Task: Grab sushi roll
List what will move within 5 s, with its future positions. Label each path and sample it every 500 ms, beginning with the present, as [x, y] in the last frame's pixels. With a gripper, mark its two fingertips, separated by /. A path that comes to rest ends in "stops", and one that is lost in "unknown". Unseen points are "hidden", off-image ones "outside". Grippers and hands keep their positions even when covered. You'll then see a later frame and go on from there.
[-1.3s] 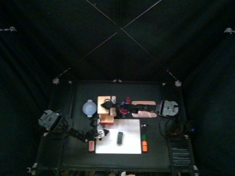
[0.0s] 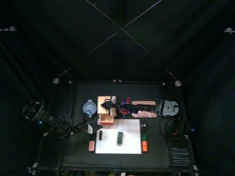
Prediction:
robot's left gripper: [100, 125]/[103, 127] [101, 117]/[103, 120] [102, 117]/[105, 120] [104, 120]/[106, 123] [104, 121]/[107, 124] [105, 119]/[107, 122] [103, 117]/[104, 121] [103, 117]/[103, 123] [103, 117]/[103, 124] [103, 115]/[103, 121] [103, 114]/[103, 121]
robot's right gripper: [102, 106]/[102, 106] [102, 106]/[102, 106] [102, 106]/[102, 106] [102, 106]/[102, 106] [102, 106]/[102, 106] [102, 106]/[102, 106] [104, 107]/[104, 107] [108, 111]/[108, 111] [120, 118]/[120, 118] [128, 119]/[128, 119] [129, 121]/[129, 121]

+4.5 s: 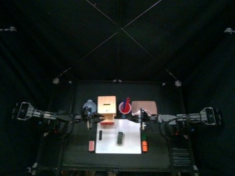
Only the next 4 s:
robot's left gripper: [103, 115]/[103, 121] [103, 114]/[103, 121] [103, 114]/[103, 121] [103, 113]/[103, 119] [103, 109]/[103, 115] stops
robot's right gripper: [128, 119]/[128, 119] [129, 121]/[129, 121] [130, 129]/[130, 129] [132, 133]/[132, 133] [131, 133]/[134, 133] [121, 136]/[128, 135] [116, 138]/[123, 137] stops

